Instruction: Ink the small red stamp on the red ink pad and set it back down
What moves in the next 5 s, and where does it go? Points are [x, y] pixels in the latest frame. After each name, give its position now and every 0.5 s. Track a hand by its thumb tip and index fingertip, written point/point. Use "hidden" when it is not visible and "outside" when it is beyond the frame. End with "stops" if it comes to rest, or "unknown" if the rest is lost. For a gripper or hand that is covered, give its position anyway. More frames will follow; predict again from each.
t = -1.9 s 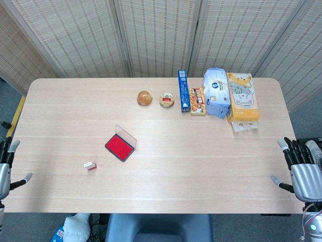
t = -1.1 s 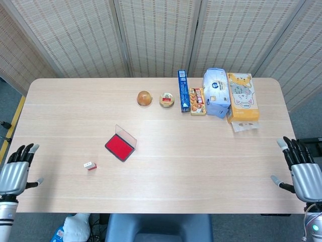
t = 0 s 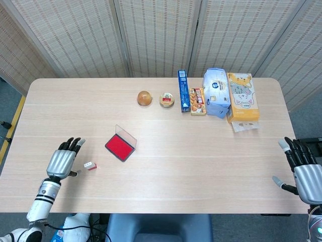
small red and white stamp: [90, 166] [90, 166] [90, 166] [91, 164] [93, 161] [94, 159] stops
left robot hand: [80, 171]/[85, 140] [89, 172]/[96, 141] [86, 169]/[91, 139] [88, 167]/[92, 137] [90, 162]/[96, 134] [88, 159]/[98, 131] [90, 156]/[100, 128] [74, 167]/[80, 138] [82, 165]/[84, 141] [91, 165]/[81, 147] [92, 164]/[89, 148]
right robot hand: [273, 177]/[279, 141] [275, 177]/[283, 141] [275, 177]/[283, 141] [276, 177]/[283, 141] [276, 176]/[284, 140] [275, 174]/[282, 138] [275, 173]/[282, 137] [275, 170]/[280, 133] [275, 170]/[278, 133] [277, 170]/[280, 133] [277, 171]/[281, 135]

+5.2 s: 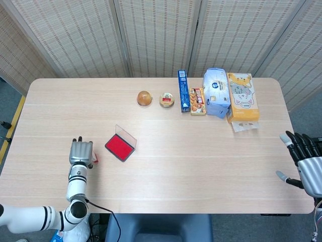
small red and white stamp: [93, 157] [93, 157] [94, 157] [95, 157] [93, 157] [92, 157] [89, 155] [88, 152] [92, 148] [100, 144] [109, 145]
left robot hand: [93, 163]/[92, 149] [93, 162]/[92, 150] [93, 161]/[93, 151] [95, 161]/[94, 151] [92, 161]/[92, 151] [91, 160]/[92, 151] [87, 159]/[88, 150] [86, 156]/[88, 147] [90, 152]/[92, 143] [97, 148]/[100, 139] [106, 149]/[109, 140]
right robot hand: [277, 171]/[281, 135] [278, 172]/[282, 135] [278, 172]/[283, 136] [279, 172]/[284, 135] [279, 171]/[284, 135] [279, 171]/[284, 135] [279, 171]/[284, 135] [279, 170]/[284, 134] [280, 168]/[287, 132] [284, 167]/[292, 130] [295, 167]/[310, 130]

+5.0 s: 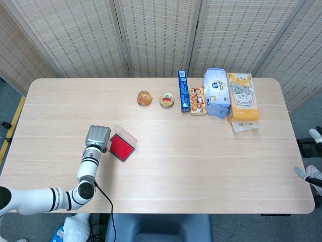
small red and white stamp: [109, 145] [115, 147] [116, 148] [114, 149] [105, 149] [88, 151] [91, 155] [94, 158] [95, 160] [95, 162] [95, 163]
left robot hand: [106, 149]/[109, 140] [112, 150]/[115, 141] [113, 152]/[117, 142] [112, 153]/[116, 144] [103, 154]/[106, 143] [86, 156]/[88, 145] [89, 160]/[90, 149] [92, 163]/[93, 152] [93, 165]/[94, 154] [93, 167]/[93, 155] [87, 167]/[83, 148]
right robot hand: [295, 167]/[310, 130] [298, 170]/[316, 132] [298, 171]/[315, 133] [297, 171]/[314, 133] [294, 170]/[309, 133] [287, 170]/[298, 133] [285, 170]/[295, 133] [284, 170]/[294, 134] stops

